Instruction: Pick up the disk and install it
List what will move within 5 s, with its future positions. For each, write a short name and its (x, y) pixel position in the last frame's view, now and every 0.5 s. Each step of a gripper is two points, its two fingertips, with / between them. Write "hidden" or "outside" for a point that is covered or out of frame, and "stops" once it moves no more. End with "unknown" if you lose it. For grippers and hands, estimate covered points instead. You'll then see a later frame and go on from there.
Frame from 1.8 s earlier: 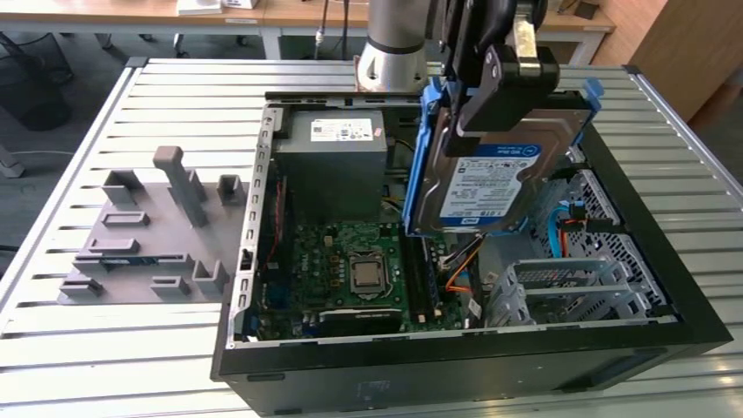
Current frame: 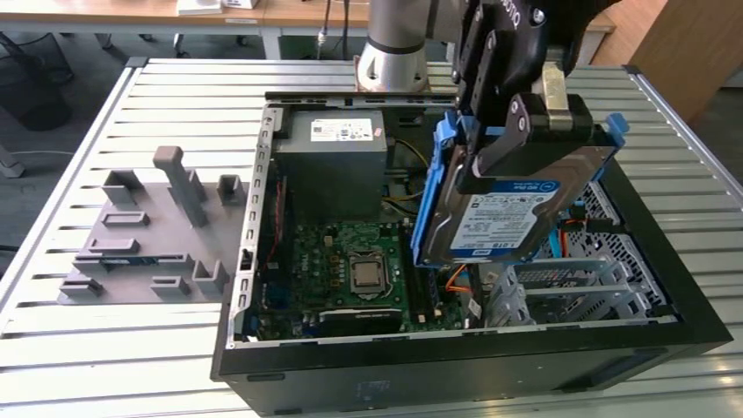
hard disk in blue caddy: (507, 192) (530, 193) (553, 194) (569, 195) (576, 197) (577, 200) (588, 202) (599, 203) (609, 205) (618, 206) (620, 208)
gripper: (462, 157)/(469, 186) (486, 159)/(494, 187) (514, 161)/(525, 189) (538, 162)/(550, 191) (539, 164)/(551, 192) (540, 168)/(553, 197) (555, 170)/(568, 198) (568, 171)/(582, 199) (578, 173)/(592, 201) (588, 174)/(603, 202) (591, 176)/(606, 204)

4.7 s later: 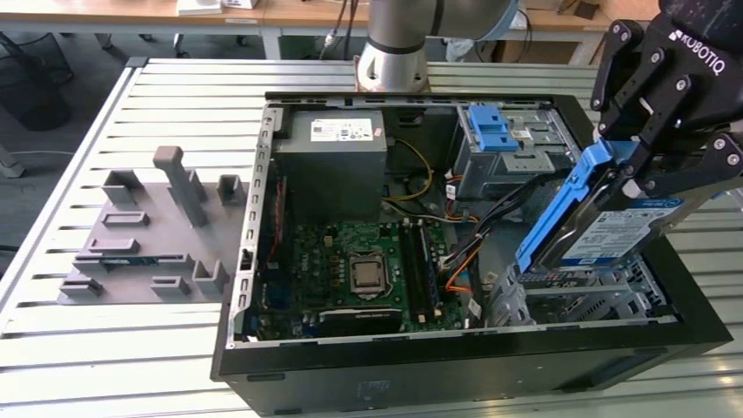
hard disk in blue caddy: (621, 207) (620, 210) (619, 212) (618, 215) (617, 220) (617, 221) (615, 224) (613, 226) (611, 229) (608, 232) (605, 234)
gripper: (590, 175)/(605, 203) (591, 176)/(606, 204) (589, 179)/(604, 207) (588, 184)/(603, 211) (589, 188)/(603, 216) (588, 190)/(602, 218) (586, 192)/(601, 220) (585, 194)/(599, 222) (583, 197)/(597, 224) (581, 199)/(594, 227) (579, 202)/(592, 230)

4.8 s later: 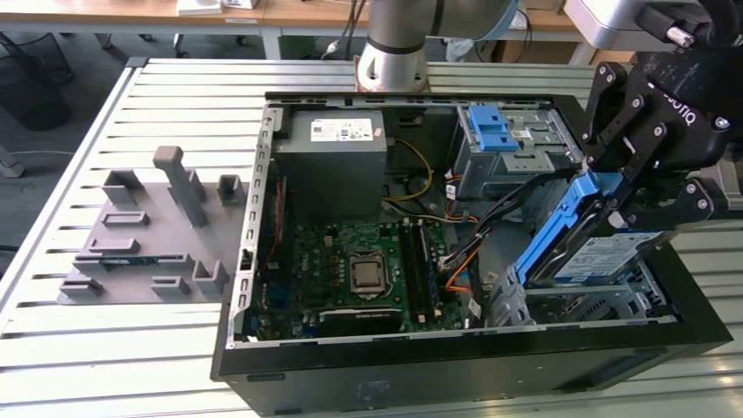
hard disk in blue caddy: (606, 233) (604, 236) (602, 238) (600, 240) (598, 243) (596, 245) (593, 248) (592, 251) (589, 254) stops
gripper: (579, 201)/(593, 229) (577, 204)/(591, 231) (575, 207)/(588, 234) (573, 210)/(586, 237) (571, 212)/(583, 240) (569, 215)/(581, 242) (566, 218)/(578, 245) (564, 222)/(576, 248) (562, 225)/(573, 251) (560, 228)/(571, 254) (557, 230)/(568, 257)

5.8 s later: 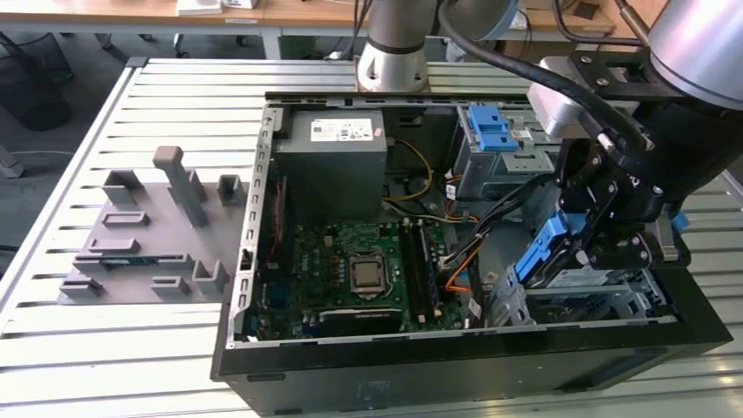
hard disk in blue caddy: (582, 262) (580, 264) (578, 266) (576, 268) (575, 270) (574, 271) (572, 273) (566, 280) (559, 287) (553, 294) (550, 297)
gripper: (554, 235)/(565, 261) (552, 238)/(562, 264) (550, 241)/(560, 266) (548, 243)/(558, 269) (546, 246)/(556, 271) (544, 248)/(554, 274) (544, 249)/(553, 274) (544, 248)/(554, 275) (543, 245)/(555, 277) (545, 253)/(551, 270) (548, 260)/(549, 262)

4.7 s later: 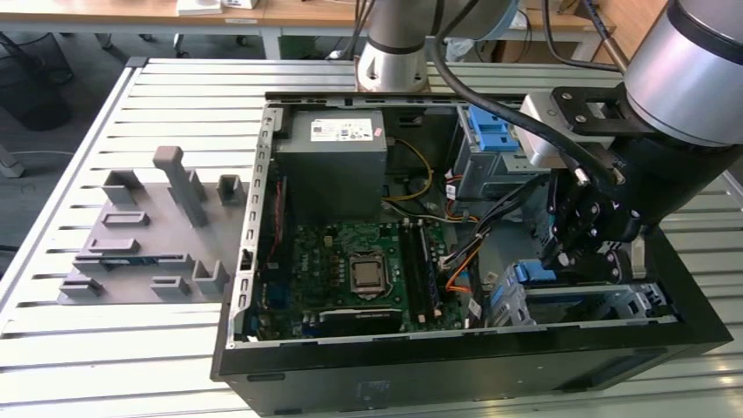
gripper: (546, 256)/(550, 267) (548, 261)/(548, 262) (548, 261)/(548, 262) (548, 261)/(548, 262) (548, 261)/(548, 262) (548, 261)/(548, 262) (558, 261)/(559, 261) (573, 260)/(573, 261) (587, 260)/(587, 260) (589, 260)/(590, 260) (592, 255)/(592, 256)

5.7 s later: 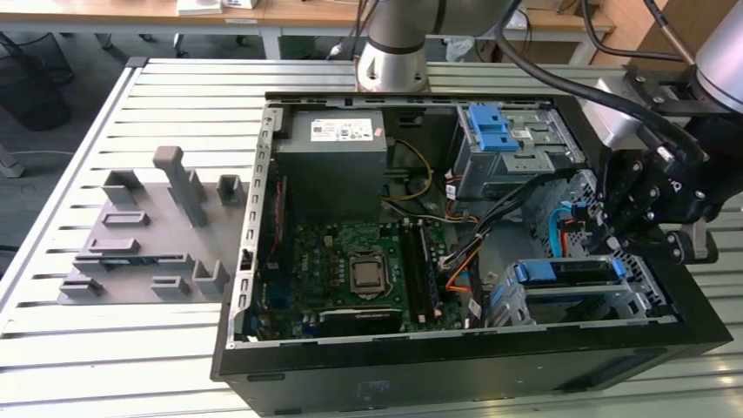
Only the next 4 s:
gripper: (594, 247)/(594, 248) (596, 242)/(596, 242) (596, 236)/(596, 237) (596, 230)/(596, 230) (596, 223)/(596, 224) (594, 218)/(594, 218) stops

